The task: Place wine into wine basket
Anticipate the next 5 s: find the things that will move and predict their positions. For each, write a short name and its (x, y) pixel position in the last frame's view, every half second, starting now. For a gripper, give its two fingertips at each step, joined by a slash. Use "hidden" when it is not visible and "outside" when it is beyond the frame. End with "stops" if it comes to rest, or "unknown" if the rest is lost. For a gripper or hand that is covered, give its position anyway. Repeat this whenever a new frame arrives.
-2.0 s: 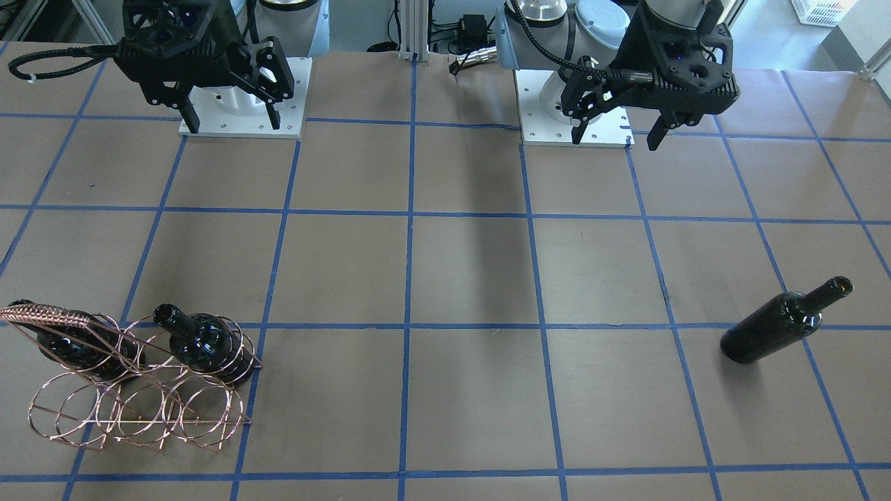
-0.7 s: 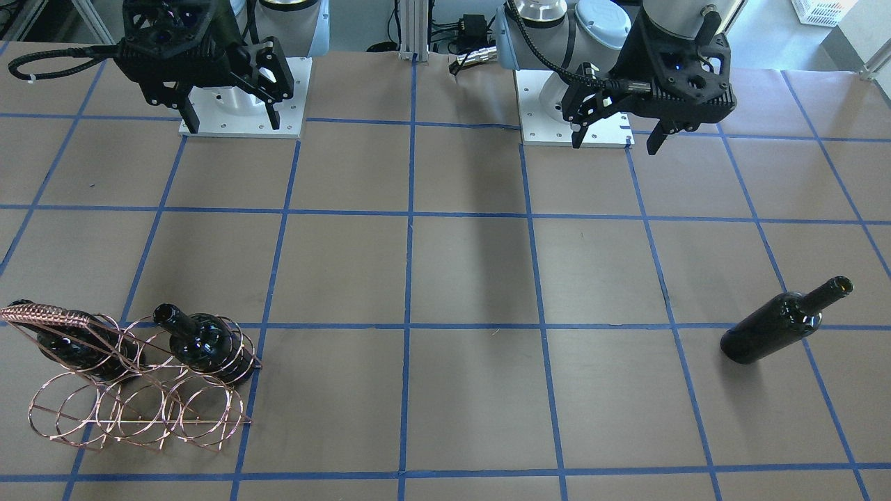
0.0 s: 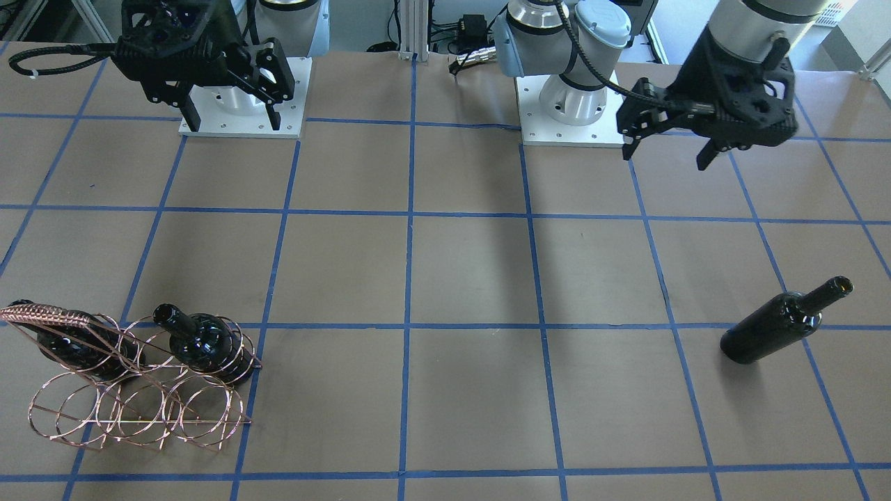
dark wine bottle: (780, 323) (780, 323) (780, 323) (780, 323) (780, 323) (780, 323) (780, 323) (779, 323) (734, 315) (667, 304) (587, 282)
robot's left gripper: (699, 166)/(631, 157) (814, 190)/(746, 182) (879, 243)/(813, 239) (883, 286)/(821, 282) (859, 298)/(803, 296) (839, 295)/(792, 294) (835, 297)/(793, 296) (822, 297)/(803, 297) (814, 292)/(793, 290) (741, 274)/(717, 272) (600, 245)/(578, 243)

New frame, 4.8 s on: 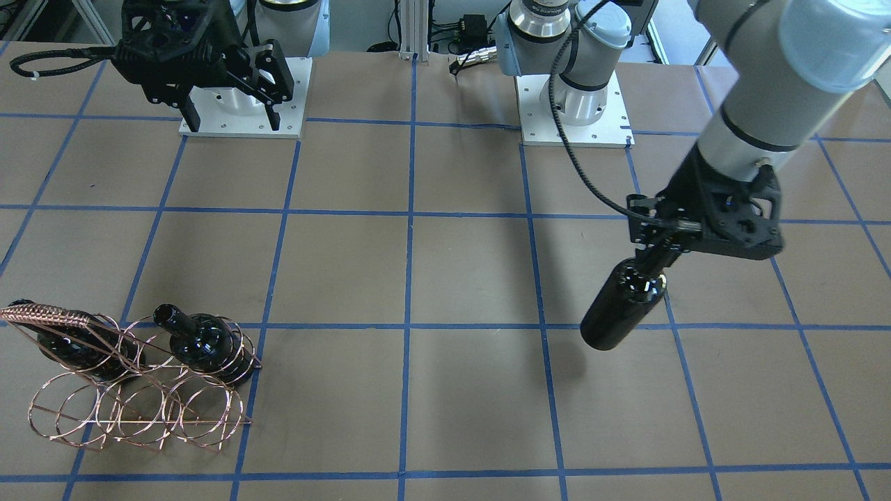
dark wine bottle: (628, 298) (529, 260) (486, 232) (483, 219) (481, 216) stops
robot's left gripper: (660, 260)/(636, 257) (534, 225)/(513, 222) (503, 197)/(483, 194) (502, 187)/(483, 184) (499, 189)/(481, 186) (498, 190)/(479, 187) (501, 189)/(477, 185) (531, 177)/(472, 166) (642, 182)/(573, 179) (703, 183)/(633, 185) (707, 182)/(637, 185)
robot's right gripper: (278, 126)/(205, 127) (278, 126)/(205, 127) (277, 126)/(204, 127) (277, 127)/(204, 128) (278, 126)/(205, 127) (278, 126)/(205, 127) (278, 126)/(205, 127) (279, 127)/(206, 128) (290, 128)/(218, 130) (368, 142)/(301, 144) (477, 159)/(416, 157)

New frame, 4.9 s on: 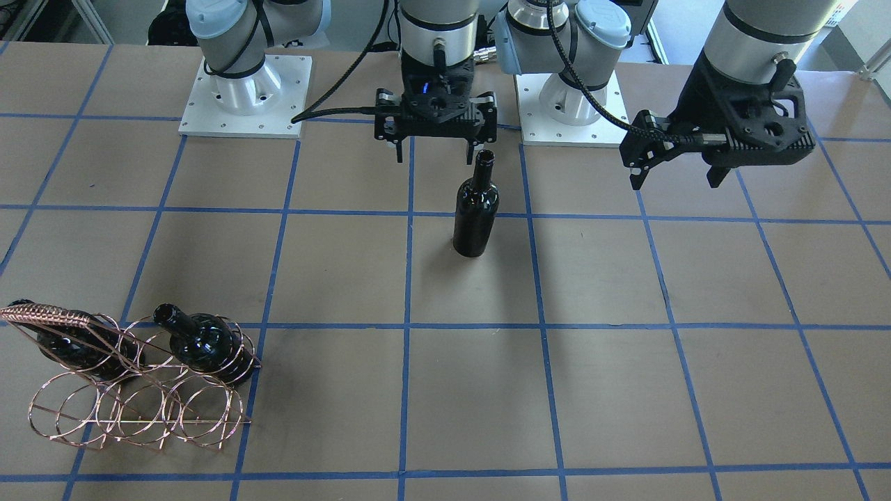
dark wine bottle: (476, 213) (476, 213) (476, 213) (477, 213) (477, 213) (452, 213) (419, 214) (314, 222) (185, 234) (162, 265) (138, 295)
robot's left gripper: (707, 183)/(637, 185) (706, 179)/(635, 182) (700, 181)/(630, 183) (697, 182)/(628, 184) (696, 182)/(628, 184) (695, 182)/(627, 184) (693, 182)/(625, 184) (691, 182)/(624, 184) (689, 181)/(621, 183) (652, 172)/(585, 169) (639, 166)/(571, 161)
robot's right gripper: (465, 158)/(403, 156) (504, 166)/(446, 164) (499, 172)/(447, 169) (504, 173)/(457, 172) (497, 173)/(469, 173) (492, 173)/(473, 173) (446, 175)/(426, 174) (318, 180)/(295, 179) (174, 185)/(148, 184) (126, 209)/(98, 208) (98, 253)/(68, 254)

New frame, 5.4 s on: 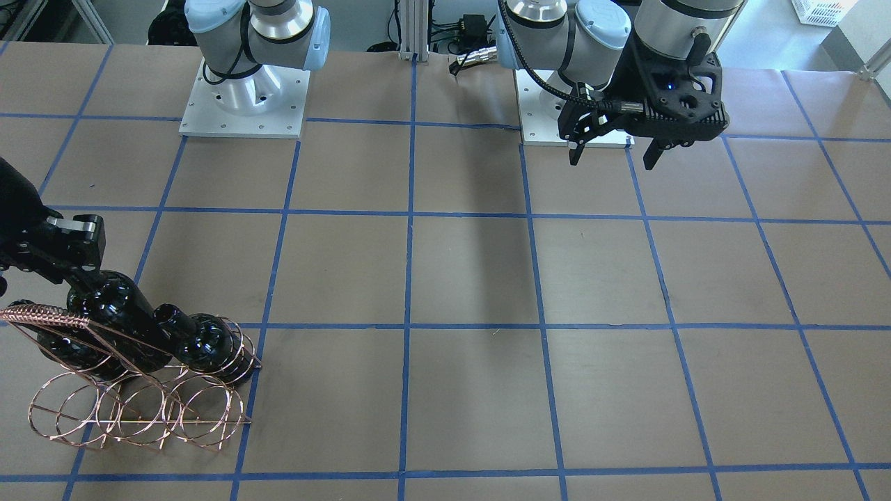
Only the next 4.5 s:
dark wine bottle: (121, 317) (123, 319) (126, 321) (133, 324) (139, 326) stops
robot's right gripper: (98, 268)/(67, 269) (90, 271)/(60, 273) (110, 288)/(82, 291) (127, 303)/(100, 306) (134, 283)/(76, 291) (142, 163)/(56, 173) (205, 123)/(127, 125) (267, 145)/(189, 142) stops

